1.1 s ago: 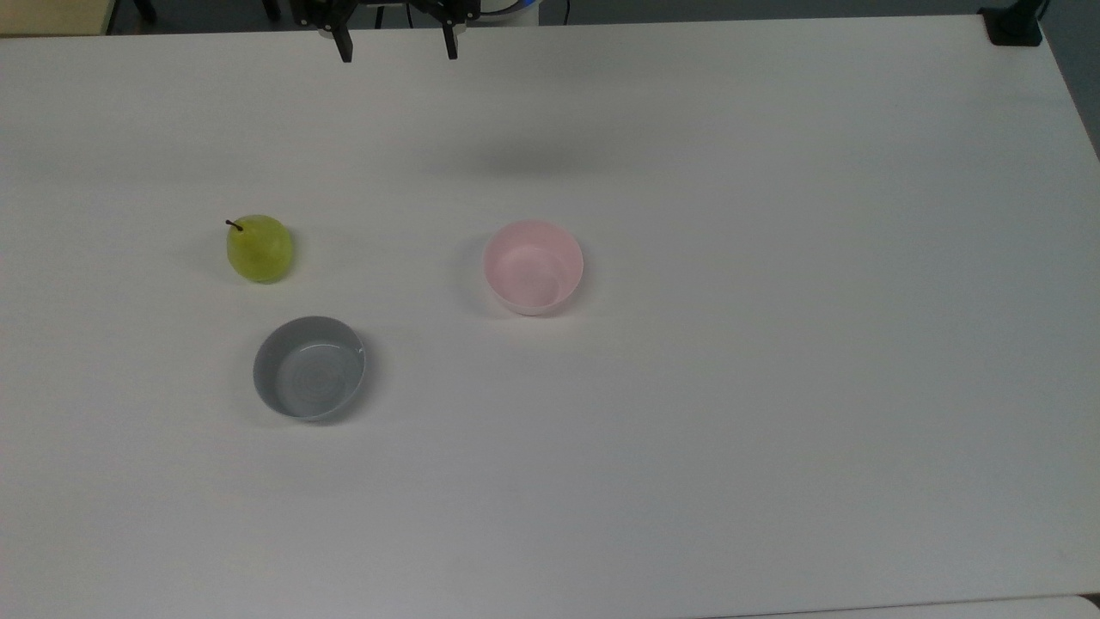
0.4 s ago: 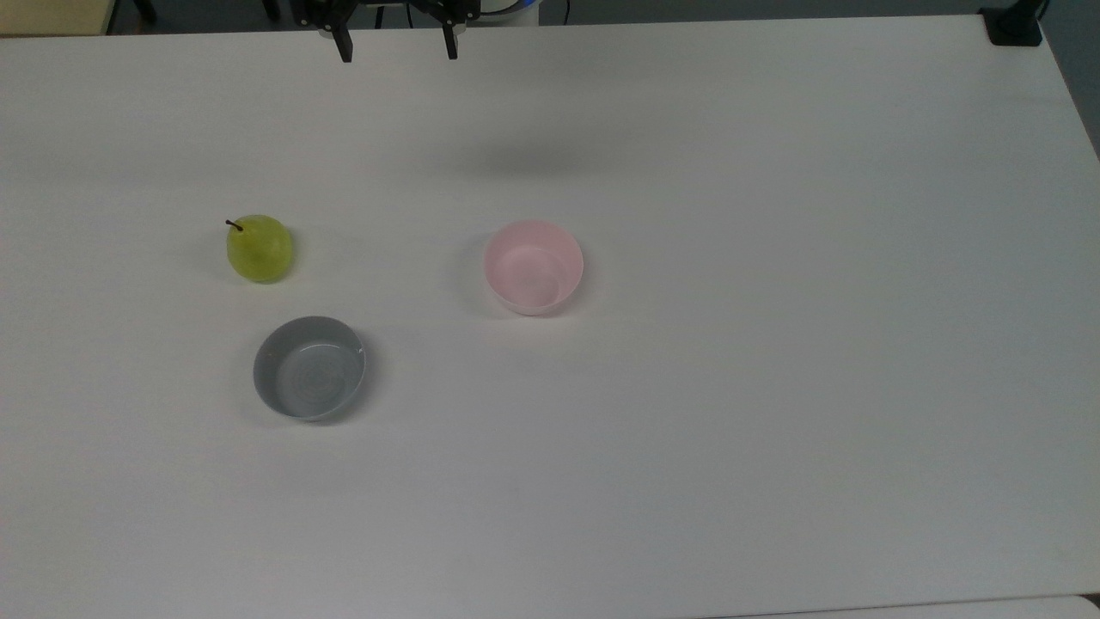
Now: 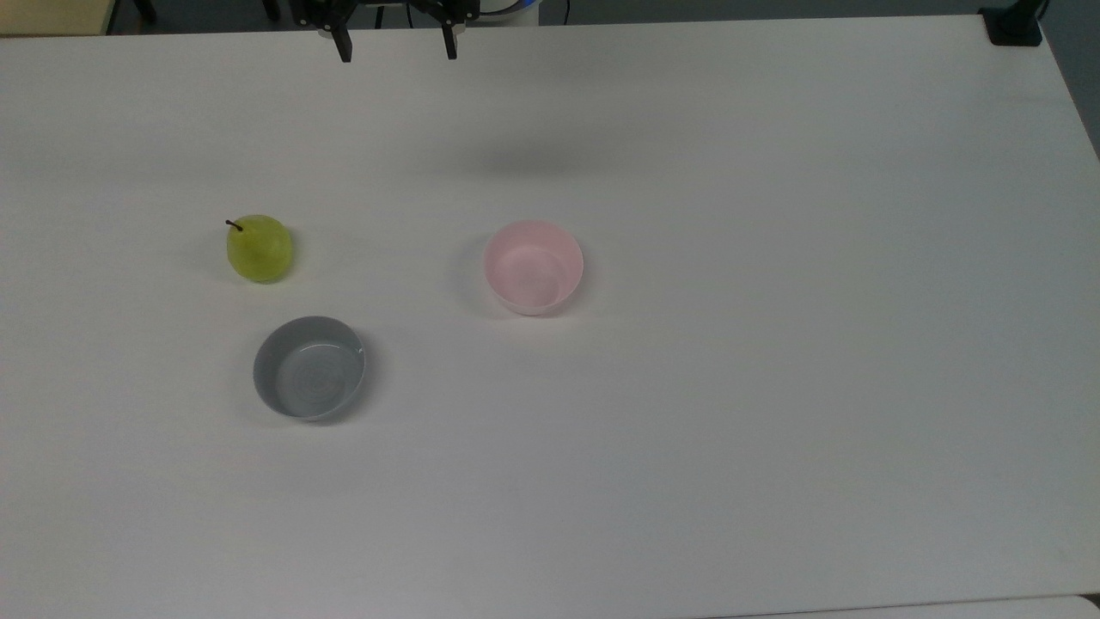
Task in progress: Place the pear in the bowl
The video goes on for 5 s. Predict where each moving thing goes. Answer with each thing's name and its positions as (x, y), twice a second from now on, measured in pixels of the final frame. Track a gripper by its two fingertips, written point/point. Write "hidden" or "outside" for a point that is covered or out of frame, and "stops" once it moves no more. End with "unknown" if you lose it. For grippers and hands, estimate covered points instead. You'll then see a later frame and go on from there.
green pear: (259, 249) (259, 249) (259, 249) (259, 249) (259, 249) (259, 250) (259, 251) (277, 206) (378, 142) (466, 152) (517, 217)
gripper: (352, 55)/(447, 52) (308, 55)/(404, 43) (216, 66)/(310, 59) (190, 166)/(275, 157) (201, 224)/(282, 216) (219, 249)/(293, 242) (228, 259)/(284, 254) (235, 217)/(295, 209) (341, 128)/(407, 124) (441, 145)/(504, 140) (481, 221)/(540, 213)

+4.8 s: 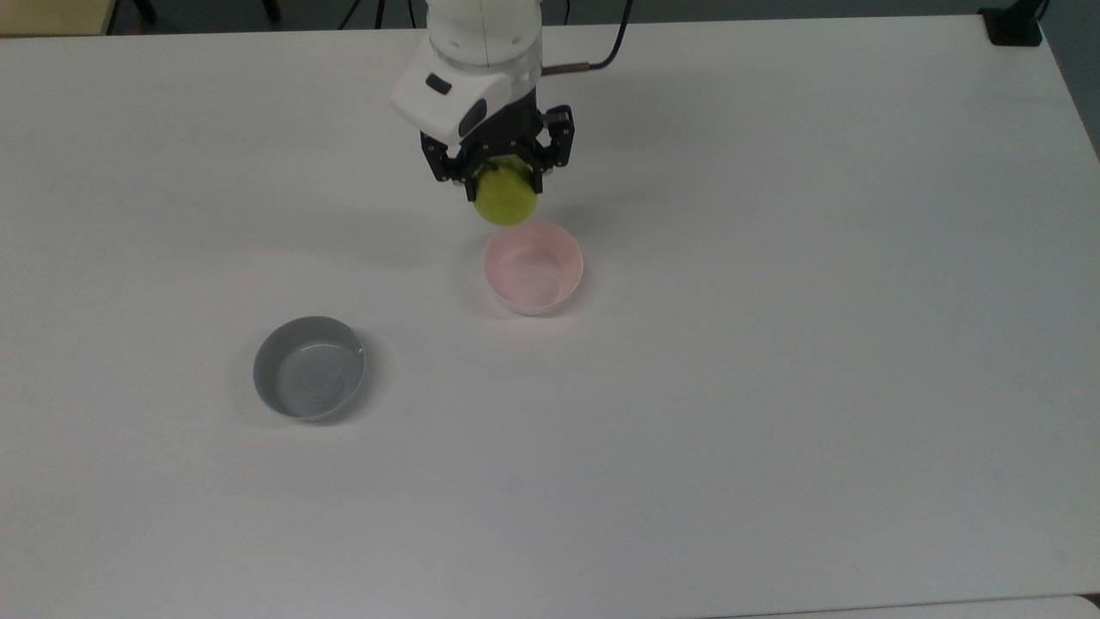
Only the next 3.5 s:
green pear: (505, 191) (531, 245) (541, 266) (534, 272) stops
gripper: (472, 194)/(533, 187) (505, 258)/(561, 251) (513, 275)/(568, 268) (508, 282)/(563, 274) (485, 275)/(560, 267) (462, 224)/(544, 219) (419, 132)/(508, 138) (325, 74)/(419, 75)

